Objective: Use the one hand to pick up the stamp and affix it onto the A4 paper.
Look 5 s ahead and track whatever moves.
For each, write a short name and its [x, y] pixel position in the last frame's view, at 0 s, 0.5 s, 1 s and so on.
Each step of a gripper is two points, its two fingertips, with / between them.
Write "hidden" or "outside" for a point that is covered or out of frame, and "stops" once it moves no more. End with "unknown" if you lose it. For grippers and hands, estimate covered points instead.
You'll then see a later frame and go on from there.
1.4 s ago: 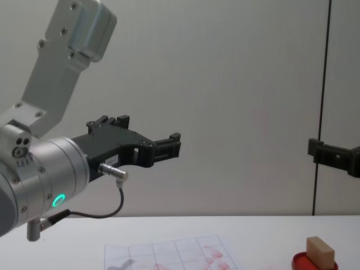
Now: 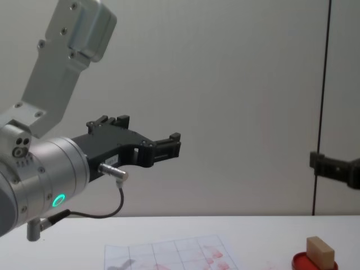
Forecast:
wooden stamp: [320, 253] [320, 253] [320, 253] [320, 253] [320, 253] [321, 252] [311, 232] [272, 230] [240, 259] [229, 267] [231, 266]
right gripper: [313, 159]/[359, 155] [318, 205]/[359, 199] [317, 239]/[359, 230] [312, 251]/[355, 239] [315, 257]/[341, 249] [318, 257]/[336, 252] [308, 235]/[324, 231] [269, 234]/[287, 231] [238, 263]/[255, 259] [227, 269]/[244, 268] [229, 269]/[245, 268]

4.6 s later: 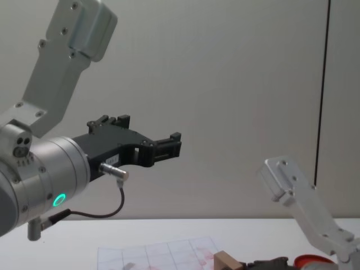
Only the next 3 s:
wooden stamp: [228, 267] [232, 266] [250, 217] [290, 192] [322, 223] [324, 240] [325, 253]
right gripper: [226, 269]/[242, 268] [229, 269]/[246, 268] [247, 222]/[264, 218] [289, 199]/[305, 196] [320, 229]/[337, 226] [316, 243]/[340, 238] [313, 254]/[342, 248]

